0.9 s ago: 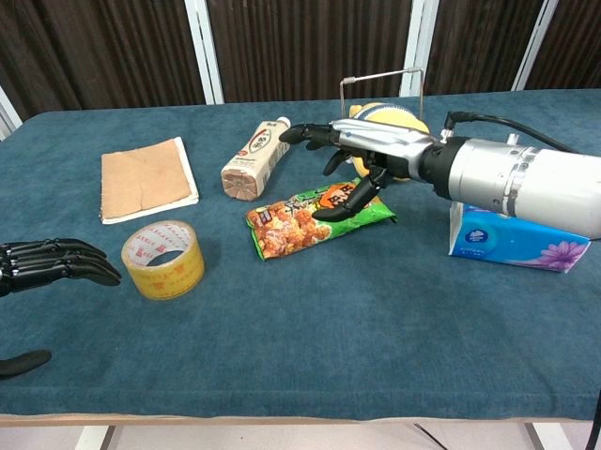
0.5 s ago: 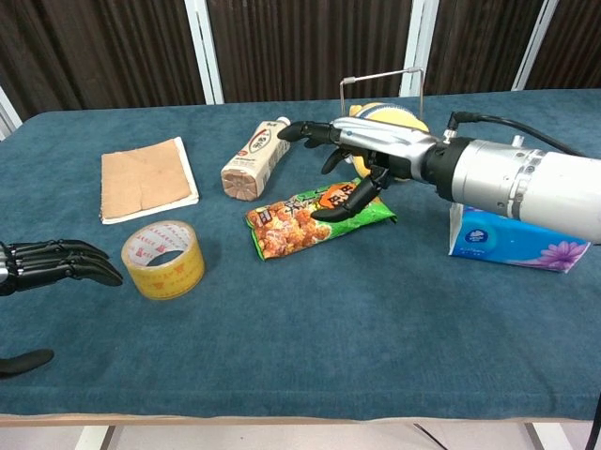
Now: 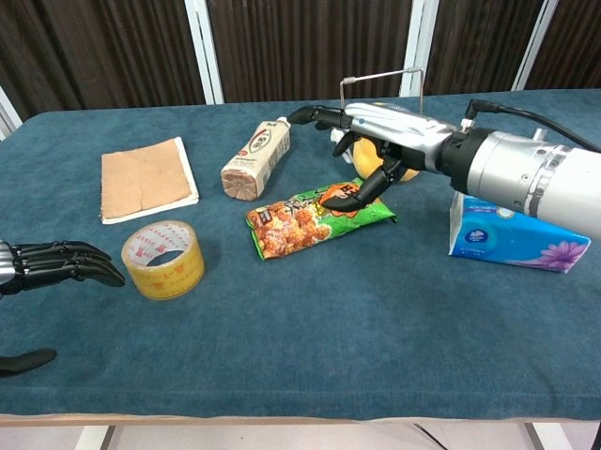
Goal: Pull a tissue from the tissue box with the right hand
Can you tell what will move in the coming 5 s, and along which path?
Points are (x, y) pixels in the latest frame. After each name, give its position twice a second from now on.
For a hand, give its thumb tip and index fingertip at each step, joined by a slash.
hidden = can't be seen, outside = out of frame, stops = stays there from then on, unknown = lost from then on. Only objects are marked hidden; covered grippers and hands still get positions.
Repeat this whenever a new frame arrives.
blue tissue box: (517, 226) (517, 226) (517, 226) (517, 226) (517, 226) (517, 226) (517, 226) (528, 232) stops
white tissue: (532, 190) (532, 190) (532, 190) (532, 190) (532, 190) (532, 190) (534, 188) (543, 170) (575, 134) hidden (599, 272)
left robot hand: (55, 352)/(124, 284) (11, 290)/(66, 226) outside outside outside outside outside outside outside outside outside
right robot hand: (323, 203)/(288, 119) (376, 166)/(345, 74) (482, 176)/(454, 79) (543, 191)/(517, 105) (555, 207)/(533, 146) (551, 211)/(534, 171) (555, 192)/(541, 179) (588, 157)/(583, 149) outside outside outside

